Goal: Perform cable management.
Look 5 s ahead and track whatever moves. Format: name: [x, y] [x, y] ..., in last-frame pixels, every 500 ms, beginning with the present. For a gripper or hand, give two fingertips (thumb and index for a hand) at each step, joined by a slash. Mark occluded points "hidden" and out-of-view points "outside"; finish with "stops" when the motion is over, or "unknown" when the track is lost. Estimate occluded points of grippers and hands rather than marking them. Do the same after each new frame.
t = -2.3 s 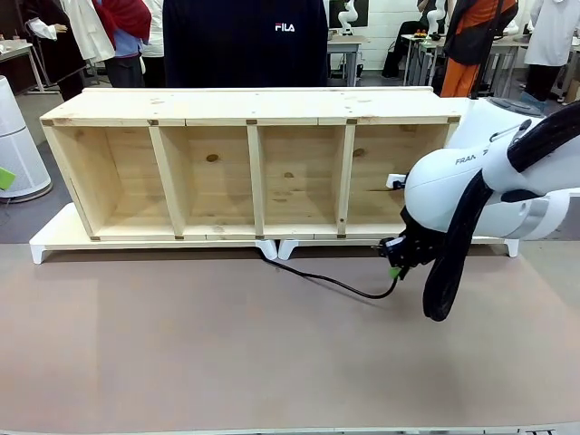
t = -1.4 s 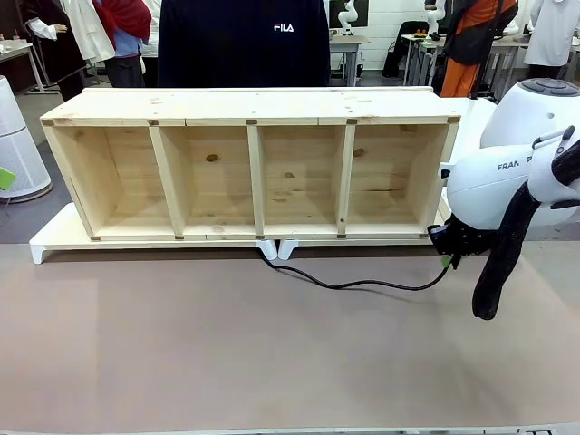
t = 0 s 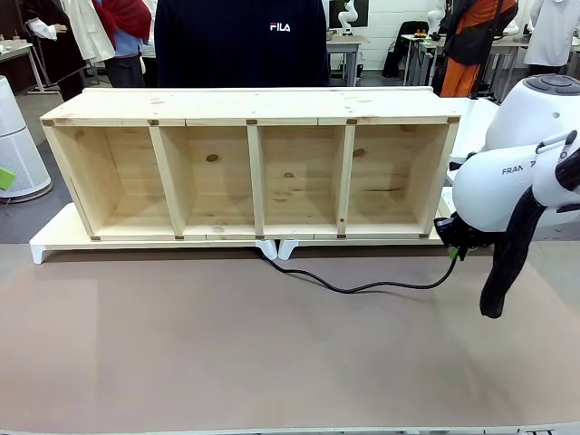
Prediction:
black power cable with plug: [362, 286] [351, 278] [364, 272] [370, 268] [374, 262] [372, 262] [372, 263] [372, 263] [369, 263] [364, 265] [361, 266]
human hand: outside outside outside outside outside outside outside outside outside [460, 159]/[470, 162] [464, 173]/[471, 186]
robot's right gripper: [459, 257]/[452, 257] [494, 242]/[487, 242] [513, 213]/[506, 212] [501, 191]/[494, 191] [502, 176]/[496, 176] [486, 170]/[480, 169] stops

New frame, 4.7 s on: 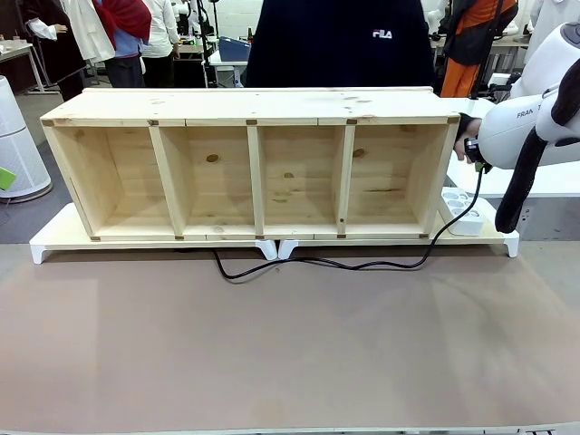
black power cable with plug: [361, 266] [361, 266] [361, 266] [362, 267] [362, 267] [362, 265] [363, 256] [369, 250] [380, 253] [379, 253] [371, 251]
human hand: [460, 159]/[470, 162] [467, 183]/[471, 201] [468, 181]/[469, 198] [470, 179]/[467, 194] [471, 178]/[465, 190] [468, 166]/[457, 174] [468, 148]/[468, 157] [472, 135]/[485, 147] [478, 149]/[485, 158] [476, 154]/[481, 164] [469, 153]/[474, 166]
robot's right gripper: [485, 170]/[479, 169] [485, 170]/[478, 169] [485, 170]/[478, 169] [491, 170]/[471, 169] [504, 170]/[465, 168] stops

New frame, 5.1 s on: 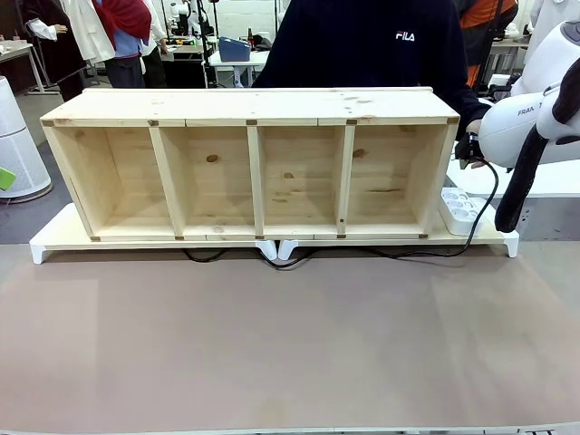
human hand: [468, 153]/[473, 167] [459, 148]/[464, 164] [459, 157]/[469, 169] [456, 186]/[468, 199] [457, 200]/[469, 215] [456, 200]/[468, 215] [453, 200]/[464, 214] [451, 196]/[466, 211] [453, 193]/[473, 208] [456, 195]/[474, 211] [457, 196]/[476, 212]

